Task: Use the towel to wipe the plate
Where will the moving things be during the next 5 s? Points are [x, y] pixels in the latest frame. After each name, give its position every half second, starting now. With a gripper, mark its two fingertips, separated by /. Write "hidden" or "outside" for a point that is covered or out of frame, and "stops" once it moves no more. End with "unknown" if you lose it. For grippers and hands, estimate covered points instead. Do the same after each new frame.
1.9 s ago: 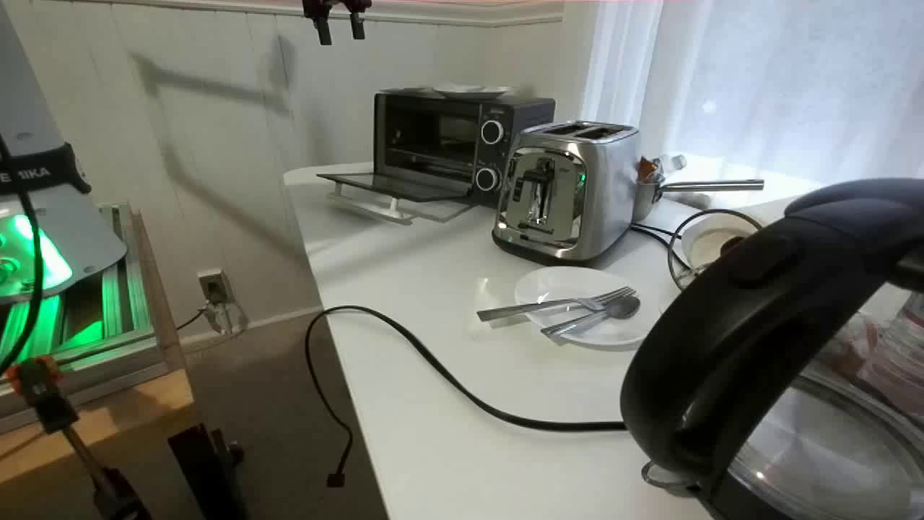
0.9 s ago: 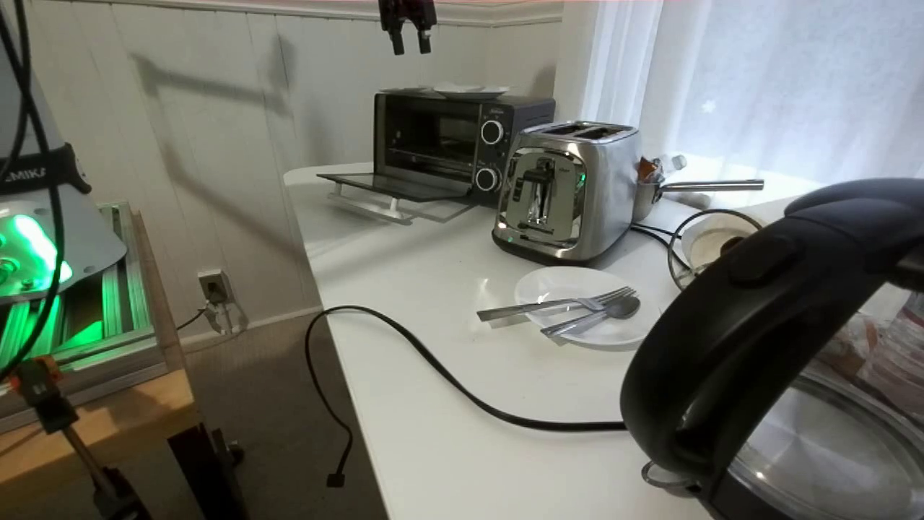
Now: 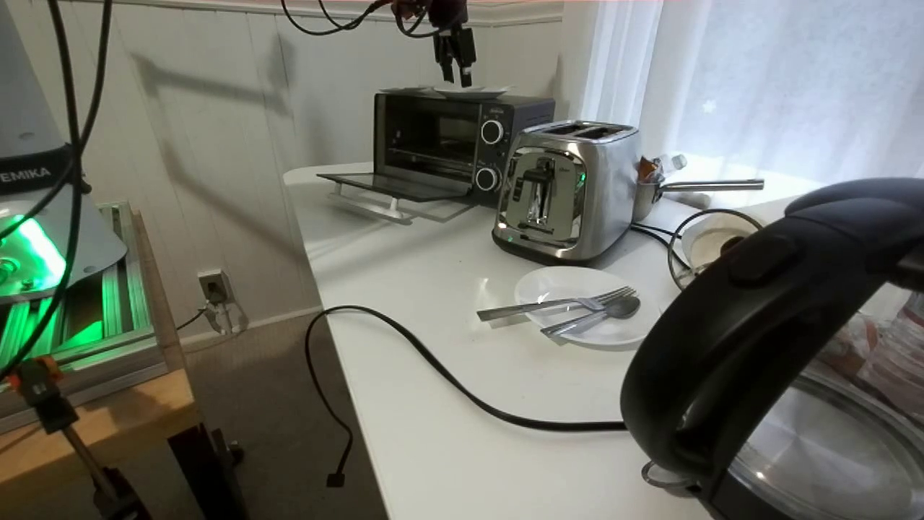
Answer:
white paper towel: [439, 88] [448, 86] [457, 84] [465, 82] [461, 80] [460, 78] [462, 78] [466, 78] [470, 78] [457, 78] [441, 77]
small white plate: [472, 92] [469, 92] [466, 92] [463, 92] [461, 92] [462, 92] [461, 92] [459, 92] [457, 92] [451, 91] [442, 91]
gripper: [467, 86]/[451, 84] [471, 90]/[458, 87] [473, 95]/[463, 92] [472, 94]/[467, 93] [465, 93]/[465, 93] [455, 92]/[455, 92] [466, 95]/[465, 95] [477, 94]/[477, 94] [473, 93]/[473, 93] [461, 92]/[461, 92] [443, 92]/[443, 92]

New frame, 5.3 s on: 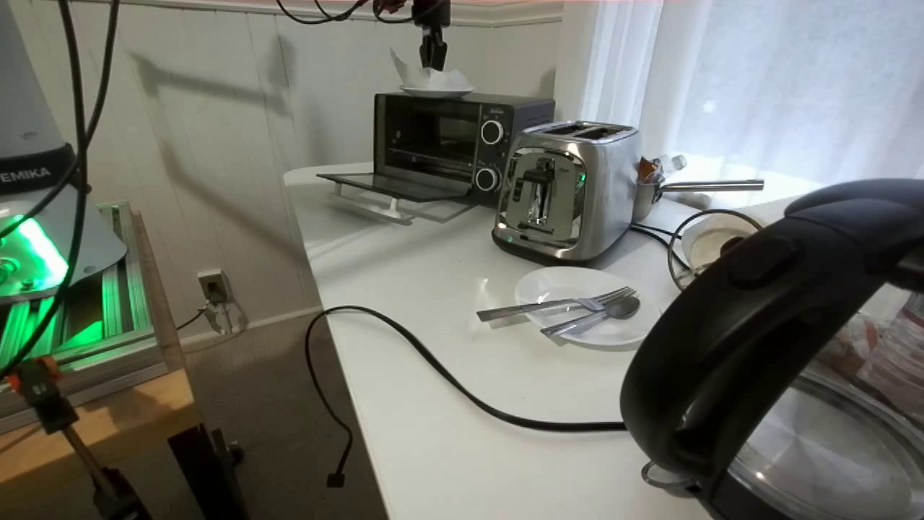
white paper towel: [432, 77] [431, 77] [448, 78] [466, 79] [473, 78] [462, 77] [454, 78] [457, 79] [467, 79] stops
small white plate: [436, 91] [437, 91] [451, 91] [467, 92] stops
gripper: [434, 93]/[434, 93] [433, 93]/[433, 93] [450, 94]/[450, 94] [469, 93]/[469, 93] [470, 90]/[470, 90] [457, 85]/[456, 85] [447, 94]/[447, 94] [453, 93]/[453, 94] [464, 93]/[464, 93] stops

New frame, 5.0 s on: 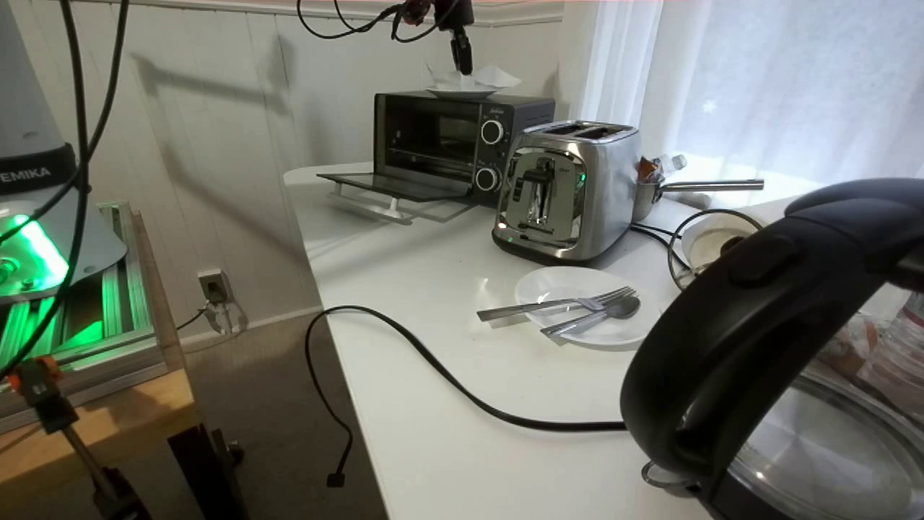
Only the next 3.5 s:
gripper: [469, 93]/[469, 93] [457, 93]/[457, 93] [451, 93]/[451, 93] [460, 93]/[460, 93] [476, 93]/[476, 93] [478, 85]/[478, 85] [473, 83]/[472, 83] [471, 72]/[469, 74]

